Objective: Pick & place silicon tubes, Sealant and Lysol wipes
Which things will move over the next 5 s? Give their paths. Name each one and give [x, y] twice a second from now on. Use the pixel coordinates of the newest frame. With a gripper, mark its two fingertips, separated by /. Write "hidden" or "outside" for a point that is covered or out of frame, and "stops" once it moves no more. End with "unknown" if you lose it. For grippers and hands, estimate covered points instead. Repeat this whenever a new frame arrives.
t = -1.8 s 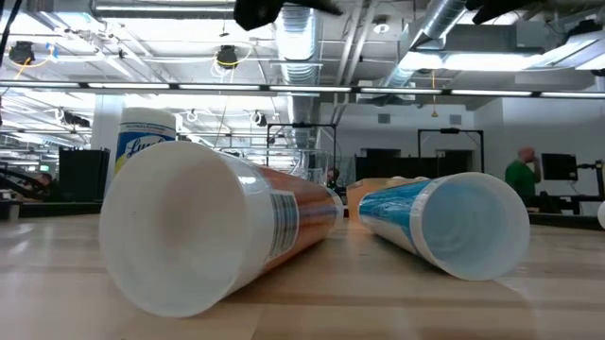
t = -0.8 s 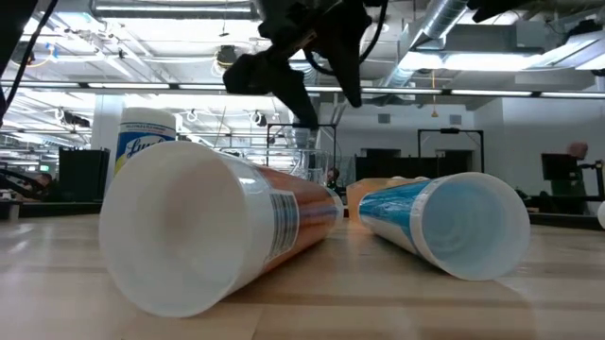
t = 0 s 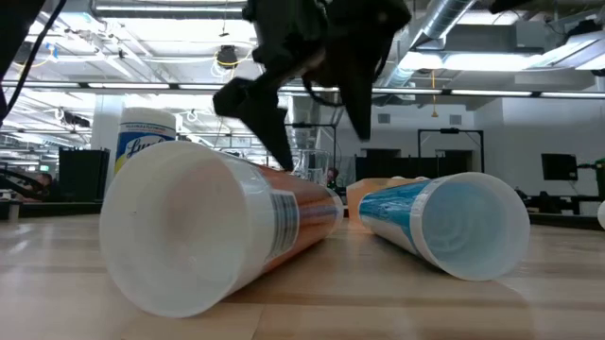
orange sealant tube: [223, 225] [223, 225] [198, 220] [172, 215] [300, 67] hidden hidden hidden hidden hidden hidden
robot's left gripper: [290, 170]/[360, 139] [278, 207]/[352, 190] [265, 247]/[334, 247] [281, 233]/[318, 232] [333, 92]/[361, 74] outside outside outside outside outside outside
robot's right gripper: outside/[491, 13] [496, 13]/[497, 28] [495, 13]/[497, 28] [495, 11]/[496, 27] [495, 9]/[497, 26] outside/[472, 3] outside outside outside outside outside

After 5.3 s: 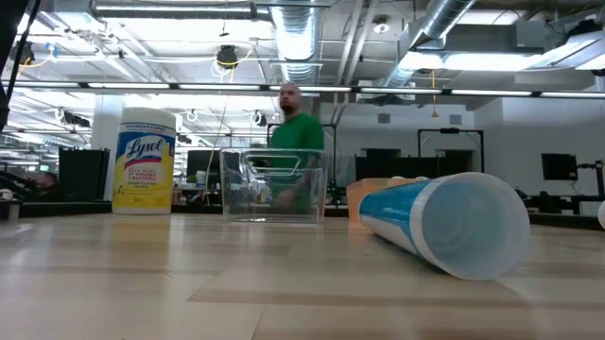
orange sealant tube: hidden hidden hidden hidden hidden hidden [391, 2] [391, 11] [391, 23] [389, 50] [382, 138]
blue silicone tube: hidden hidden hidden [8, 204] [18, 210] [71, 212] [138, 212] [184, 211] [225, 211] [257, 211] [257, 211]
robot's left gripper: outside outside outside outside outside outside outside outside outside [286, 8]/outside [230, 62]/[261, 57]
robot's right gripper: outside outside outside outside outside outside outside outside outside [371, 44]/[380, 60] [365, 134]/[380, 144]

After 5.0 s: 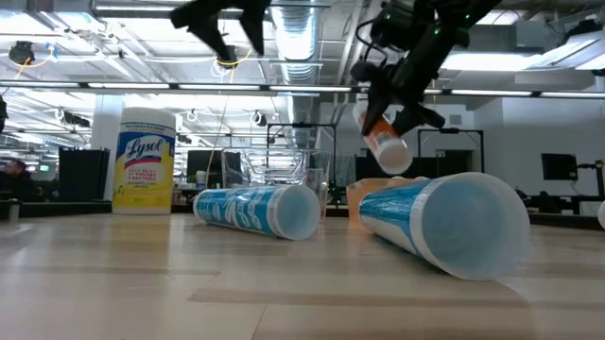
orange sealant tube: [382, 138] [381, 162] [382, 175] [380, 193] stops
blue silicone tube: [602, 215] [602, 215] [602, 215] [602, 215] [602, 215] [602, 215] [602, 215] [602, 215] [602, 215] [593, 216] [574, 218]
robot's left gripper: [230, 62]/[261, 57] [213, 90]/[245, 91] [215, 88]/[246, 88] [216, 88]/[246, 89] [217, 88]/[245, 89] [223, 86]/[252, 85] [229, 84]/[260, 78] [230, 85]/[260, 78] [231, 82]/[259, 75] stops
robot's right gripper: [365, 134]/[380, 144] [367, 168]/[384, 173] [371, 179]/[392, 184] [369, 178]/[392, 183] [368, 145]/[389, 155] [503, 74]/[523, 87] outside outside outside outside [537, 204]/outside

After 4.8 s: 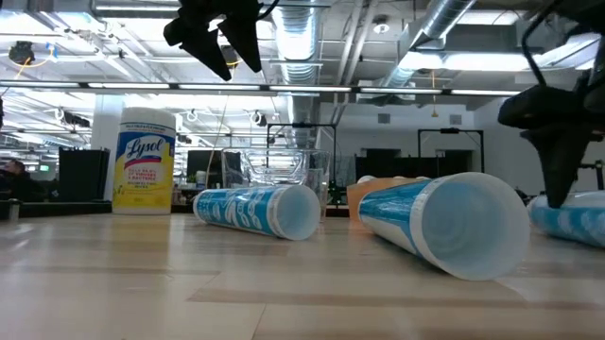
blue silicone tube: [580, 217] [563, 219] [563, 219] [567, 218] [567, 217] [535, 106] hidden hidden hidden hidden hidden
robot's left gripper: [231, 80]/[258, 71] [231, 80]/[258, 71] [231, 80]/[258, 71] [232, 80]/[259, 70] [233, 80]/[260, 70] [245, 74]/[274, 60] [273, 57]/[305, 31] [325, 4]/outside outside outside outside
robot's right gripper: [553, 207]/outside [511, 195]/[571, 219] [506, 194]/[564, 218] [525, 236]/[587, 251] [545, 235]/[585, 243] [477, 121]/[508, 148] [383, 19]/[395, 50] [362, 3]/[368, 34] outside outside outside

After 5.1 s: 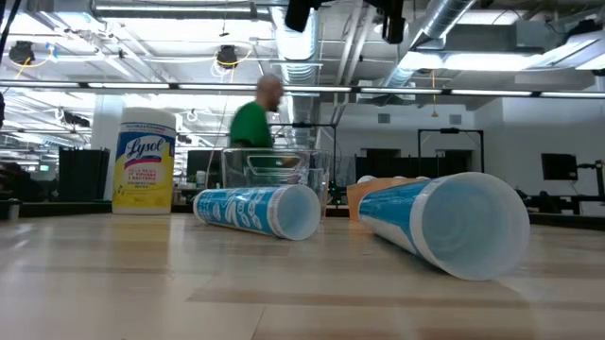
blue silicone tube: [257, 211] [257, 211] [257, 211] [257, 211] [257, 211] [257, 211] [257, 211] [250, 211] [240, 211] stops
blue silicone tube: hidden hidden [306, 26] [294, 98] [297, 145] [296, 159] [296, 168] [297, 176] [298, 191] [297, 203] [297, 203]
robot's left gripper: outside outside [308, 48]/[327, 29] [288, 110]/[306, 100] [296, 160]/[315, 152] [296, 178]/[316, 171] [291, 182]/[312, 175] [293, 201]/[314, 194] [291, 201]/[321, 191] [297, 144]/[327, 129] [220, 115]/[265, 107]
robot's right gripper: outside outside [381, 16]/[387, 54] [406, 46]/[415, 75] [391, 63]/[401, 90] [379, 63]/[389, 91] [378, 60]/[388, 89] [378, 59]/[388, 89] [378, 59]/[387, 88] [378, 58]/[387, 88] [382, 56]/[389, 87]

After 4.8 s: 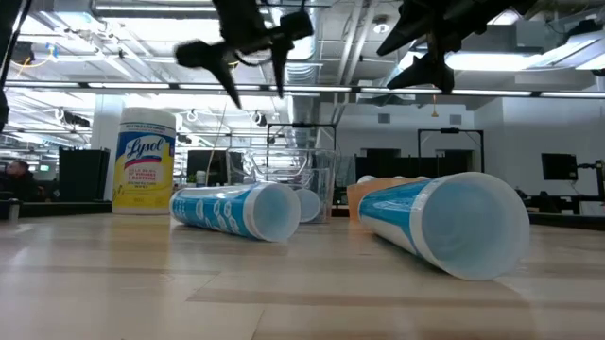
blue silicone tube: [236, 211] [236, 211] [229, 197] [211, 163] [193, 130] [228, 108] [268, 102] [273, 148] [279, 184] [281, 198] [283, 198]
robot's left gripper: [242, 108]/[280, 98] [188, 158]/[242, 154] [185, 198]/[238, 197] [171, 241]/[216, 245] [150, 194]/[195, 201] [232, 81]/[262, 80] [261, 104]/[281, 104] [271, 157]/[291, 156] [273, 193]/[294, 193] [276, 199]/[297, 199] [273, 199]/[301, 199]

